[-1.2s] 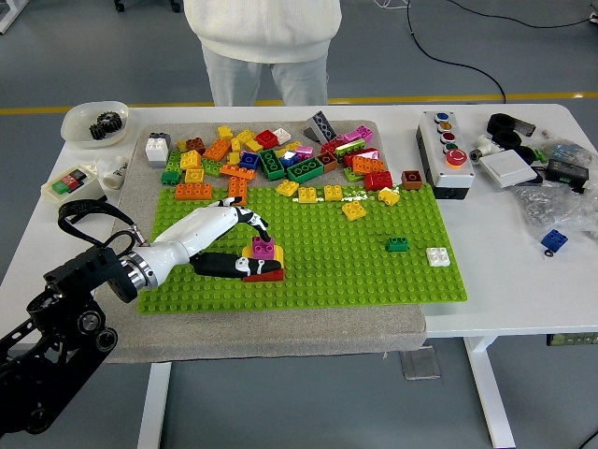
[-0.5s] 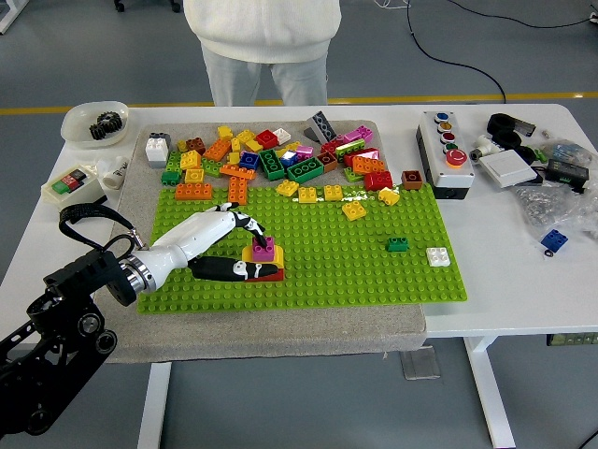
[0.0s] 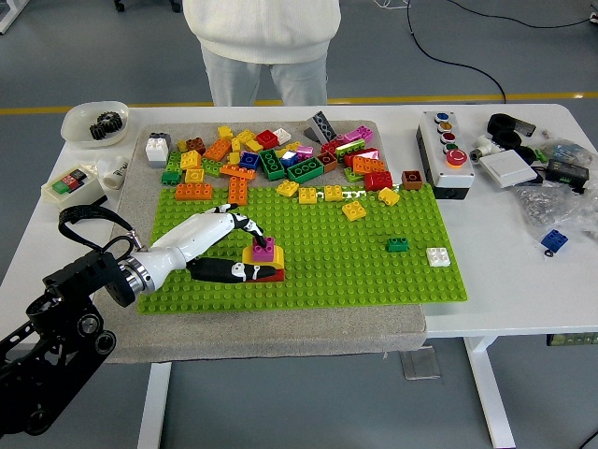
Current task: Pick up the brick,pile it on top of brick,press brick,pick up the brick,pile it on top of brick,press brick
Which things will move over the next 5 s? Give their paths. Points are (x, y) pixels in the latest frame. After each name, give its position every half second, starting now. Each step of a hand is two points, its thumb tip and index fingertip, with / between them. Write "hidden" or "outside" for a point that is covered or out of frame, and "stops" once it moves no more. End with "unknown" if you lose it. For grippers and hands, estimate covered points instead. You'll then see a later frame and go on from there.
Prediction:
white and black robot hand: (275, 271)/(264, 246) (273, 273)/(263, 247) (272, 268)/(261, 244) (270, 218)/(261, 193) (250, 175)/(236, 142) (239, 174)/(226, 125) (229, 164)/(216, 104) (229, 152)/(215, 91) (224, 138)/(210, 79) (221, 134)/(207, 76) (220, 131)/(205, 73)
human hand: outside outside outside outside (205, 20)/(193, 21) (114, 77)/(100, 80) outside outside outside outside outside

